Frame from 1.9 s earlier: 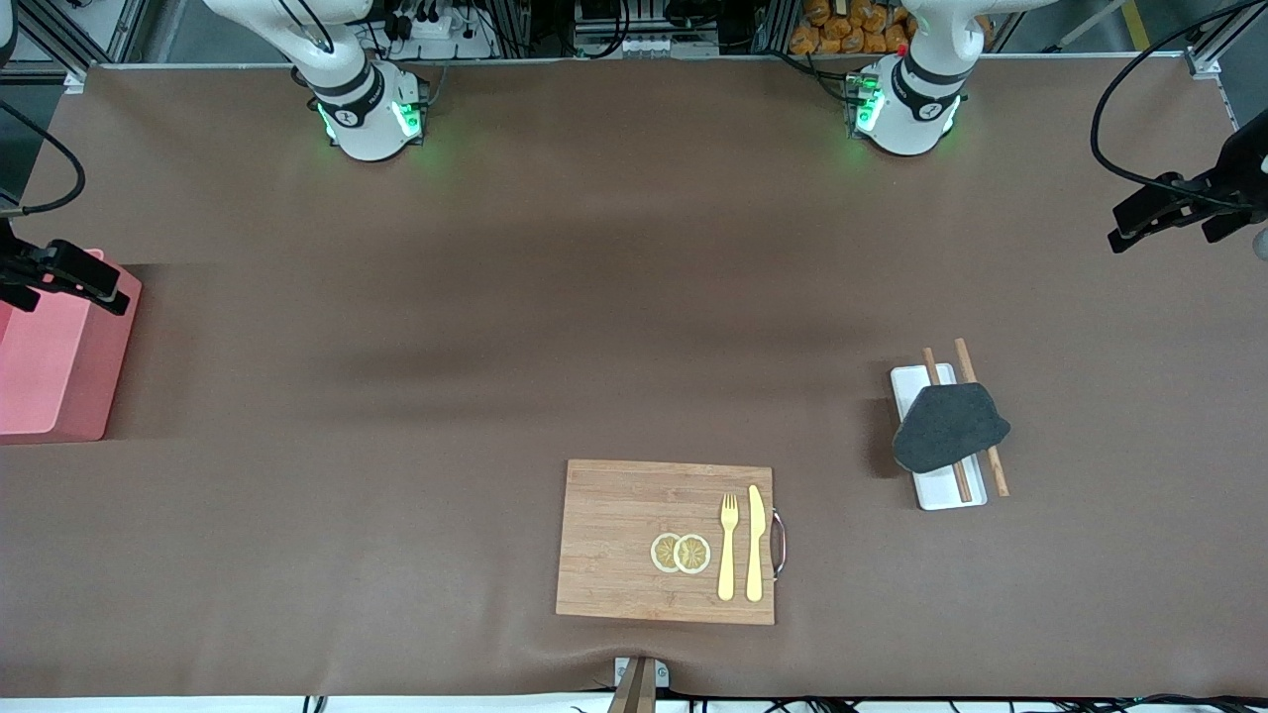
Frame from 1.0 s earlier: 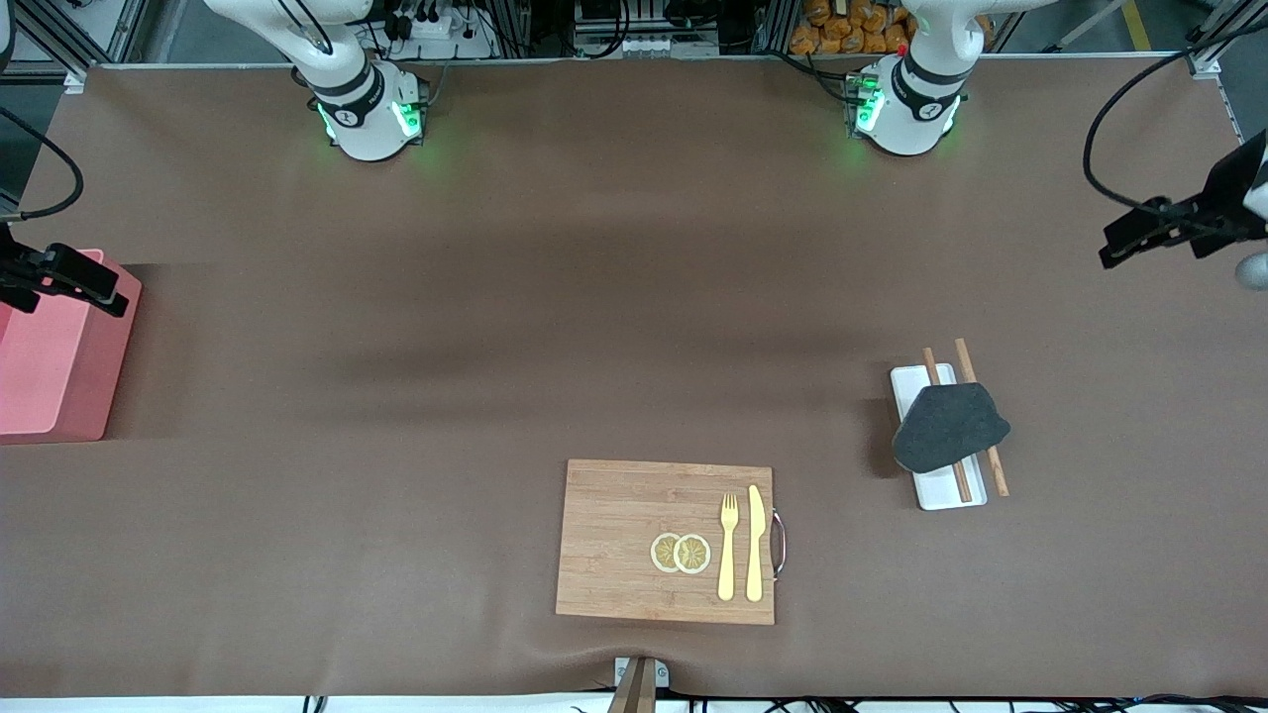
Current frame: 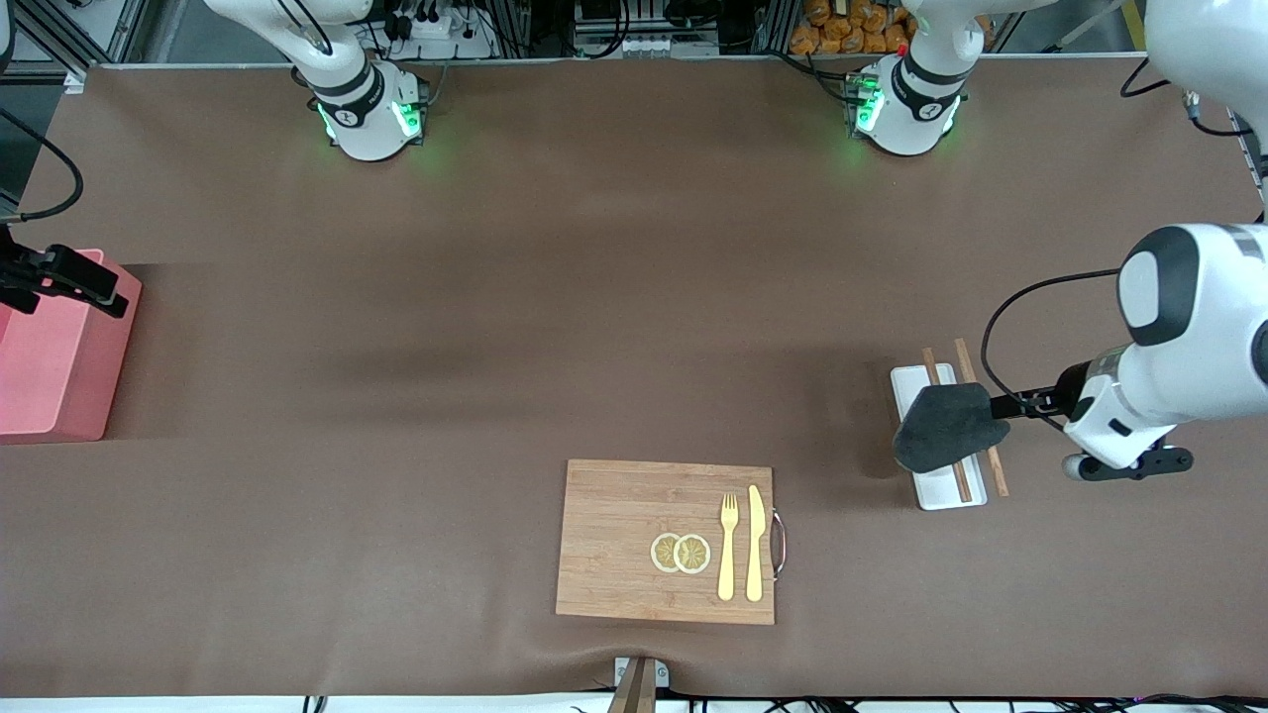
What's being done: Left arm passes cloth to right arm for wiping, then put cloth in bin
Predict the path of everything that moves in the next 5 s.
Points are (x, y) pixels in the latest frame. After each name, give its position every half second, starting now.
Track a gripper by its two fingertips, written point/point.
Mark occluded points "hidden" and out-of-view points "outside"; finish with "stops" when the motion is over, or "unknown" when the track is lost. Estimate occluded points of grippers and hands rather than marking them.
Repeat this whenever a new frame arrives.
dark grey cloth: (949, 426) (949, 426) (949, 426) (949, 426) (949, 426) (949, 426) (947, 426) (929, 419) (800, 391) (661, 362) (534, 337)
robot's left gripper: (995, 412)/(1056, 405) (976, 415)/(1021, 409) (974, 414)/(1011, 410) (974, 415)/(1003, 412) (976, 415)/(997, 413) (980, 415)/(989, 414) (983, 416)/(986, 415) (956, 405)/(959, 404) (826, 365)/(829, 364) (666, 331)/(669, 330) (534, 299)/(537, 298)
robot's right gripper: (38, 306)/(120, 310) (38, 306)/(120, 310) (39, 307)/(121, 311) (42, 309)/(123, 313) (42, 309)/(124, 313) (39, 308)/(120, 312) (37, 307)/(118, 311) (47, 303)/(125, 310) (154, 271)/(217, 300) (321, 252)/(360, 304) (420, 280)/(442, 344)

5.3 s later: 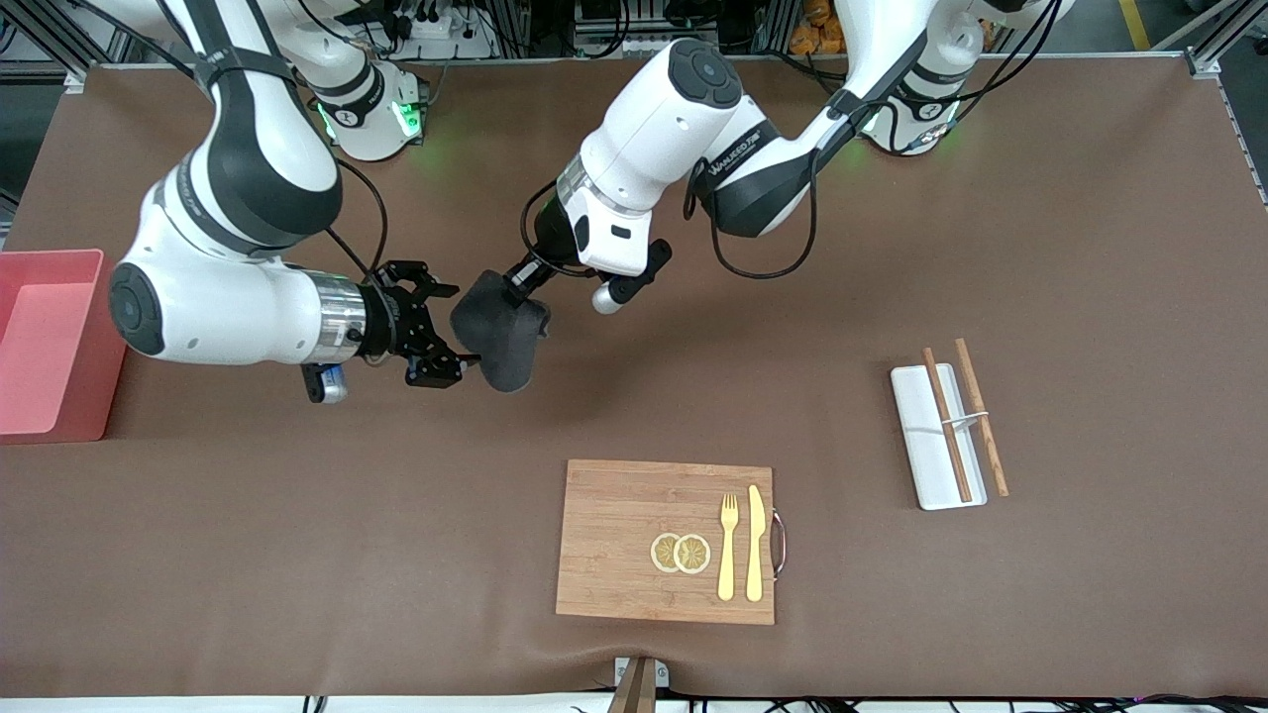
dark grey cloth: (501, 329) (500, 326) (492, 327) (478, 334) (453, 373) (443, 400) (394, 398) (224, 405) (223, 409) (249, 414) (301, 406)
robot's left gripper: (511, 298)/(513, 296) (494, 296)/(496, 295) (494, 299)/(496, 297) (513, 312)/(527, 298) (638, 322)/(684, 280) (871, 338)/(932, 306) (1006, 322)/(1075, 299) (1049, 290)/(1126, 274) (1114, 269)/(1198, 261) (1102, 251)/(1186, 243) (1099, 249)/(1183, 240)
robot's right gripper: (456, 293)/(476, 357) (491, 302)/(507, 349) (501, 325)/(502, 328) (473, 339)/(475, 342) (436, 381)/(437, 383) (437, 407)/(439, 409) (377, 413)/(379, 414) (204, 414)/(206, 415) (142, 426)/(145, 426) (236, 430)/(239, 431) (351, 416)/(354, 418)

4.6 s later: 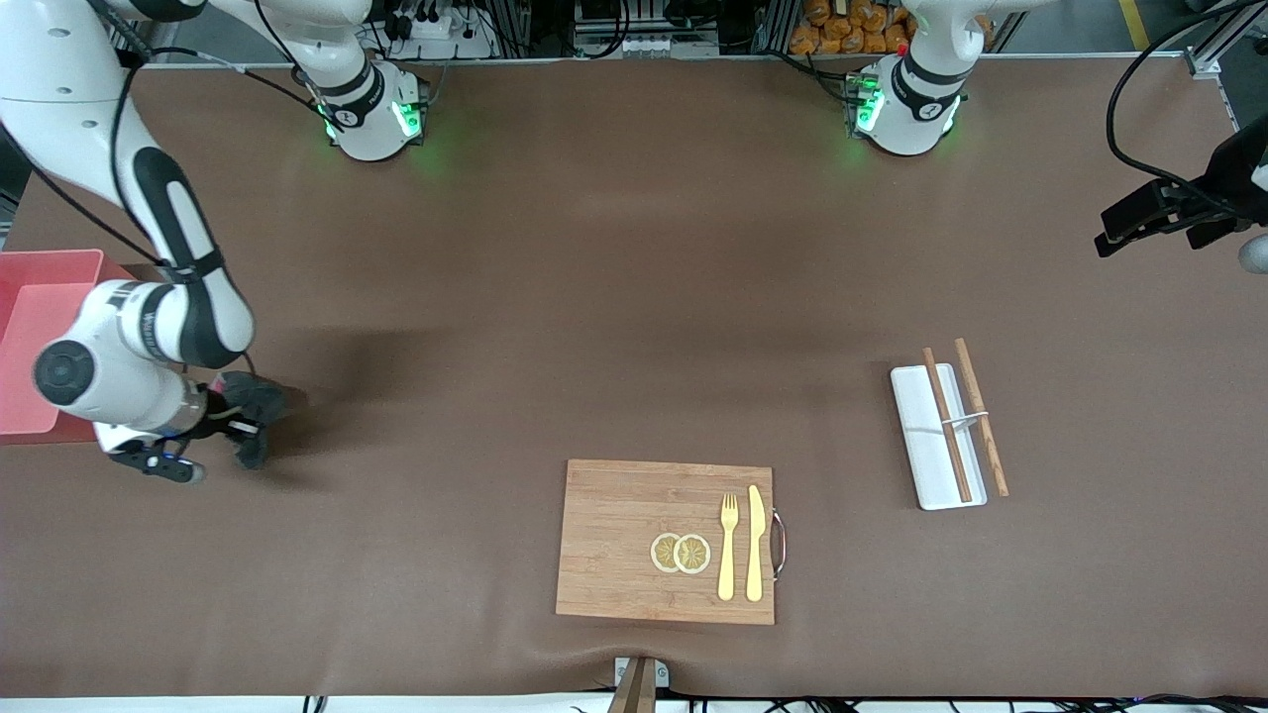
dark grey cloth: (252, 414) (307, 406) (362, 397) (313, 396) (115, 382) (2, 346) (15, 344) (36, 346) stops
robot's left gripper: (1102, 250)/(1186, 242) (1099, 249)/(1183, 241) (1099, 249)/(1182, 240) (1095, 247)/(1178, 240) (1078, 245)/(1162, 239) stops
robot's right gripper: (246, 429)/(248, 430) (367, 414)/(369, 415) (426, 407)/(428, 409) (294, 414)/(296, 416) (100, 395)/(103, 395) outside (3, 346)/(6, 346) (6, 355)/(41, 349) outside/(25, 339) outside/(29, 329) (38, 313)/(110, 315)

